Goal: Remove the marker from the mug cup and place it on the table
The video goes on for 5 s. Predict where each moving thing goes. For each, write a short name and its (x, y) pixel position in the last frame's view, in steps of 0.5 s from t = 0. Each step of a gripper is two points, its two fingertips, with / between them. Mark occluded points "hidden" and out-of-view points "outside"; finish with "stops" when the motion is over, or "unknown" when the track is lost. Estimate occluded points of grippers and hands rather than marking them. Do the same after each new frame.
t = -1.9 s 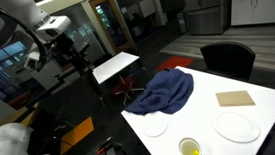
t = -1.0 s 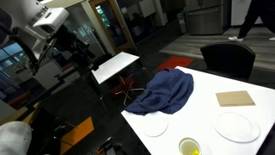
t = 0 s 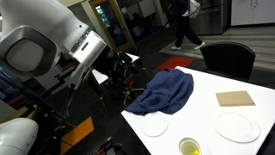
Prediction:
gripper: (135, 93)/(138, 74) (142, 120)/(150, 98) (151, 140)/(163, 117) outside/(178, 132) outside/(181, 136) outside/(188, 134) (176, 149)/(185, 134) (178, 153)/(186, 141) outside/(189, 144) outside/(193, 146) outside/(195, 147)

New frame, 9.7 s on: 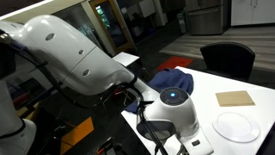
yellow marker: hidden hidden hidden (194, 151) (195, 141) (191, 121) (181, 107) (173, 109) (166, 110) (167, 111) (169, 111)
gripper: outside/(197, 150) outside/(197, 151) outside/(196, 153) (192, 151)/(192, 146) (193, 140)/(193, 135) (191, 118)/(191, 112) (173, 99)/(173, 95) (165, 101)/(165, 97) (165, 107)/(166, 104) (166, 105)/(166, 101) (170, 103)/(170, 100)

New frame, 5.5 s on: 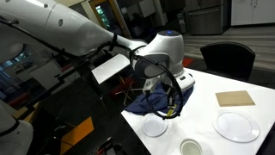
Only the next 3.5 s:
yellow marker: (171, 112) (169, 122) (170, 128) (171, 130) (177, 136) (178, 139) (179, 142) (179, 145)
gripper: (173, 108)/(173, 105) (172, 120)/(172, 117) (173, 126)/(173, 123) (173, 126)/(173, 122) (175, 126)/(173, 115) (174, 111)/(171, 99) (167, 98)/(165, 86) (165, 96)/(163, 85)

